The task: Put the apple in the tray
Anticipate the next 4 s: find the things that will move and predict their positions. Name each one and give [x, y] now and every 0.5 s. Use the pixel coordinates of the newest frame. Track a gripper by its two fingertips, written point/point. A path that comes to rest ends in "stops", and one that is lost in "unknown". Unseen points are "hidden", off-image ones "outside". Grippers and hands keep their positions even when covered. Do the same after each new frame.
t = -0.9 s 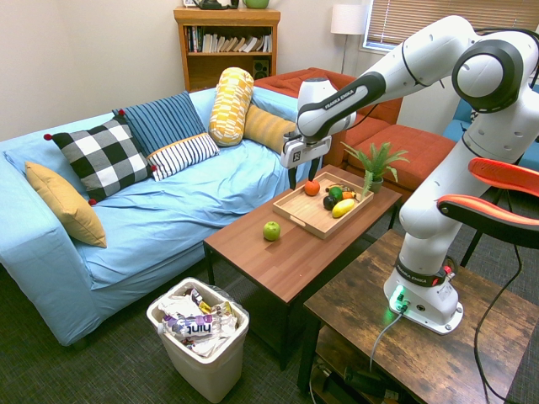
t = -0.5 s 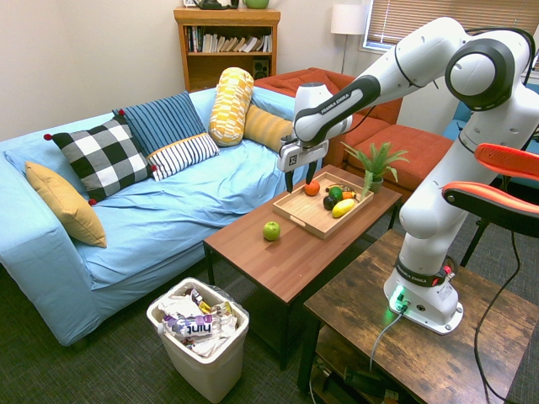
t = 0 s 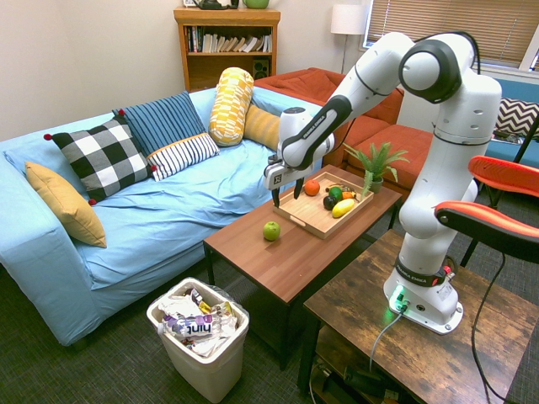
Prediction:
green apple: [271, 231] [271, 231] [271, 231] [271, 231] [274, 224] [287, 198] [295, 193] [300, 198] [305, 204]
robot gripper: [277, 206]/[296, 199] [268, 224]/[287, 216] [265, 232]/[284, 224] [264, 237]/[282, 229] [269, 231]/[285, 224] [281, 204]/[297, 199] [288, 198]/[305, 194] [294, 202]/[310, 199] [299, 207]/[315, 204]

